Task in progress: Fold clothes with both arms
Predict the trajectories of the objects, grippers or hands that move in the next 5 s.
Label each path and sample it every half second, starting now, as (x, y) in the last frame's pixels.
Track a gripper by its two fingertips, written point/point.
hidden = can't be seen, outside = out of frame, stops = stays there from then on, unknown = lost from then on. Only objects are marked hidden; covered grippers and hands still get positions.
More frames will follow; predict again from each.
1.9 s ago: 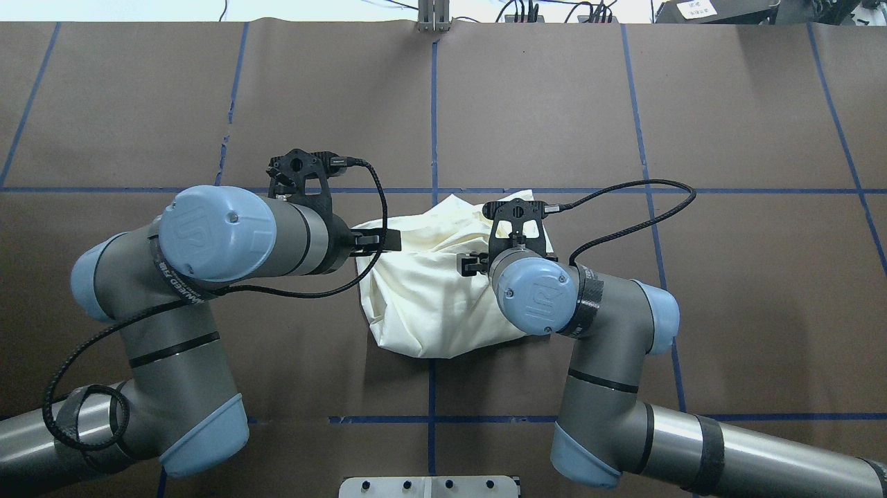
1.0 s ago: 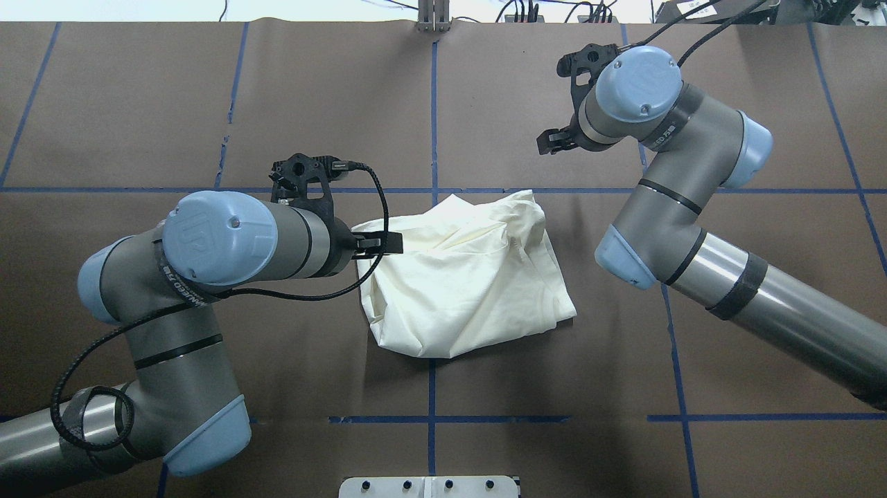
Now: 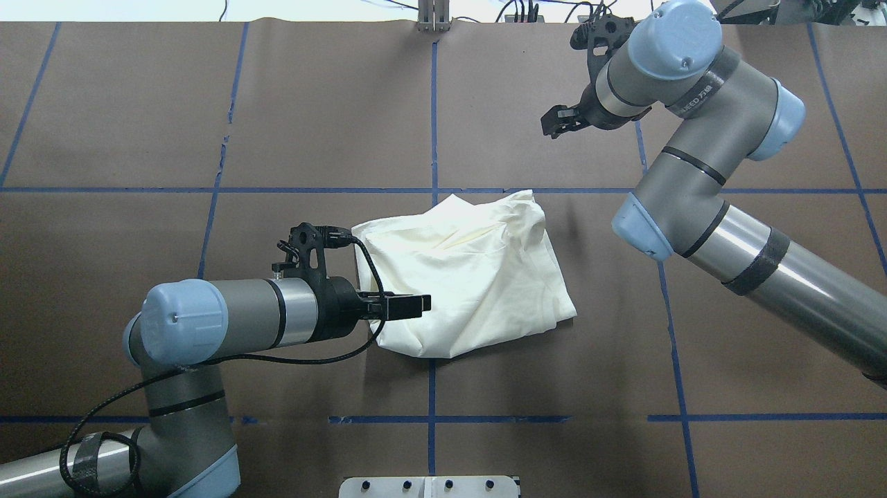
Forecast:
robot's left gripper: (384, 296)/(428, 301) (392, 318)/(434, 309) (391, 335)/(432, 322) (385, 339)/(425, 327) (385, 337)/(425, 324) (374, 291)/(414, 280) (366, 278)/(406, 267) (374, 281)/(404, 269) (370, 281)/(399, 270) stops

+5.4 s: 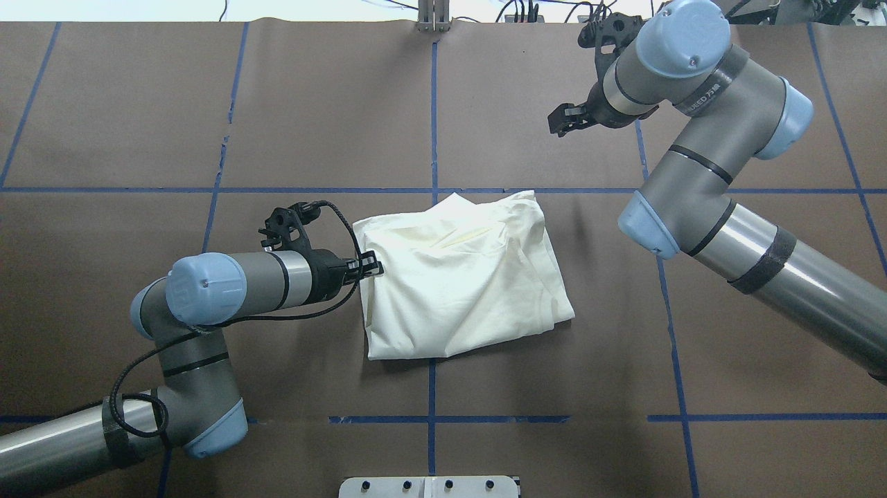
cream white shirt: (462, 278) (442, 269) (430, 264) stops
robot's left gripper: (379, 268)/(380, 268) (354, 249)/(355, 249) (335, 233)/(345, 229) (333, 208)/(359, 197) (311, 194)/(355, 188) (171, 120)/(228, 136) outside outside outside outside outside
robot's right gripper: (561, 132)/(611, 124) (562, 133)/(612, 124) (563, 133)/(613, 125) (566, 129)/(616, 121) (618, 89)/(670, 83) (784, 47)/(841, 30) outside outside outside outside outside

